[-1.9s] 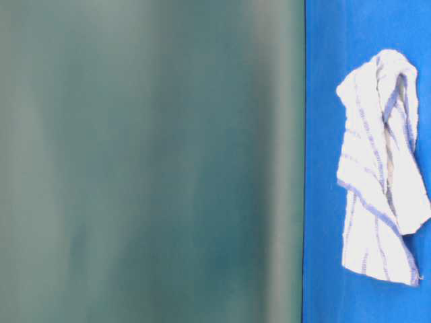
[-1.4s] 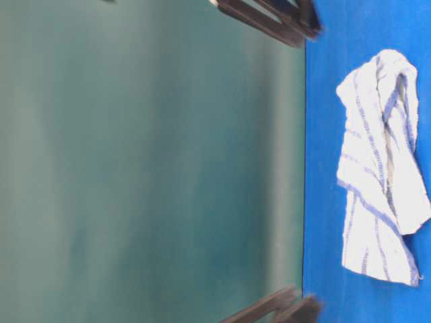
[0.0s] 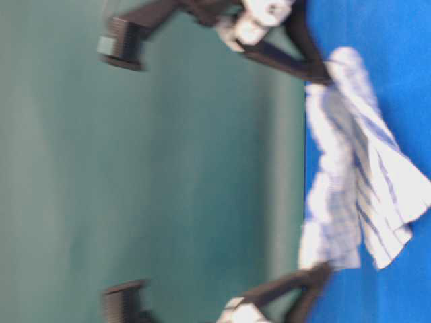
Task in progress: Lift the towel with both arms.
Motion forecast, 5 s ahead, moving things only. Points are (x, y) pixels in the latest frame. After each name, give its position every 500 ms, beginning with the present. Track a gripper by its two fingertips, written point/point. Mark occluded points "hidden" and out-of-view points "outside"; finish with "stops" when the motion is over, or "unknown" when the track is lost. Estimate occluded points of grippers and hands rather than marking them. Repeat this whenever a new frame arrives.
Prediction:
white towel with blue stripes: (358, 171) (240, 151) (122, 131) (241, 116) (361, 101) (387, 98) (387, 98) (387, 98) (380, 94) (373, 89) (351, 92)
left gripper: (326, 268)/(331, 269) (169, 274)/(174, 276) (12, 280)/(17, 283) (8, 276)/(14, 280) (6, 273)/(13, 277) (116, 232)/(122, 236) (257, 181)/(262, 185) (387, 142)/(392, 146) (369, 143)/(374, 147) (348, 145)/(353, 148) (304, 157)/(309, 161)
right gripper: (327, 83)/(331, 80) (172, 70)/(177, 67) (17, 58)/(23, 55) (18, 58)/(25, 54) (20, 58)/(28, 53) outside outside outside outside outside outside

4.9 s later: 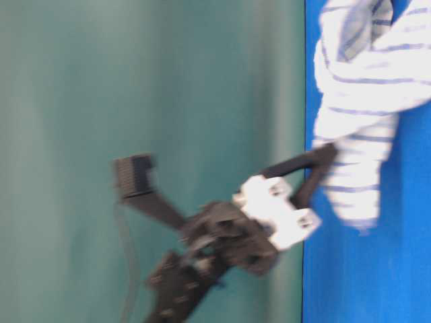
white towel with blue stripes: (367, 86) (280, 118) (146, 159) (111, 171) (262, 187) (375, 196) (376, 196) (376, 196) (374, 196) (372, 195) (318, 198)
left gripper: (331, 146)/(336, 149) (185, 208)/(191, 212) (40, 274)/(47, 278) (2, 295)/(7, 298) (21, 290)/(27, 294) (127, 286)/(140, 299) (269, 285)/(290, 310) (367, 284)/(388, 310) (414, 287)/(430, 305) (423, 293)/(430, 296) (268, 278)/(274, 282)
right gripper: outside (169, 9)/(175, 5) (49, 40)/(57, 35) (15, 48)/(23, 44) (26, 58)/(34, 53) (122, 79)/(129, 73) (258, 104)/(268, 99) (348, 123)/(367, 120) (389, 133)/(407, 131) (395, 135)/(401, 132) (254, 121)/(260, 117)

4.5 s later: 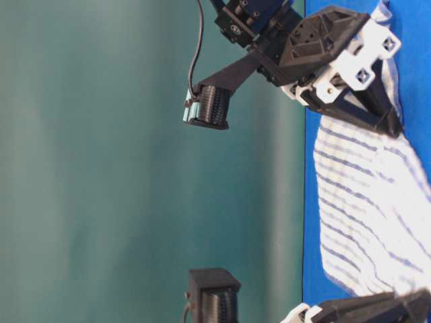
white towel with blue stripes: (372, 195) (317, 199) (188, 188) (93, 183) (136, 184) (342, 185) (379, 185) (379, 185) (379, 186) (378, 187) (360, 189)
left gripper: (423, 293)/(430, 296) (264, 277)/(270, 281) (123, 273)/(129, 277) outside outside (0, 276)/(1, 279) (153, 248)/(165, 258) (293, 241)/(319, 250) (378, 245)/(413, 252) (407, 241)/(419, 246) (340, 257)/(345, 262)
right gripper: (395, 135)/(401, 132) (250, 120)/(256, 116) (118, 112)/(125, 108) outside outside (3, 100)/(11, 94) (150, 75)/(157, 71) (293, 67)/(303, 62) (380, 79)/(403, 76) (399, 89)/(410, 85) (347, 85)/(353, 80)

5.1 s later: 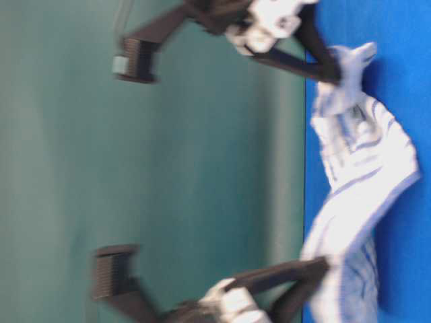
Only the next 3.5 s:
white towel with blue stripes: (356, 190) (233, 183) (151, 175) (233, 164) (315, 153) (381, 145) stops
left gripper: (323, 261)/(328, 266) (163, 277)/(169, 283) (35, 289)/(42, 296) outside outside outside outside (124, 260)/(134, 269)
right gripper: (335, 83)/(340, 79) (168, 77)/(174, 73) (35, 73)/(42, 68) outside outside outside outside (123, 58)/(131, 54)

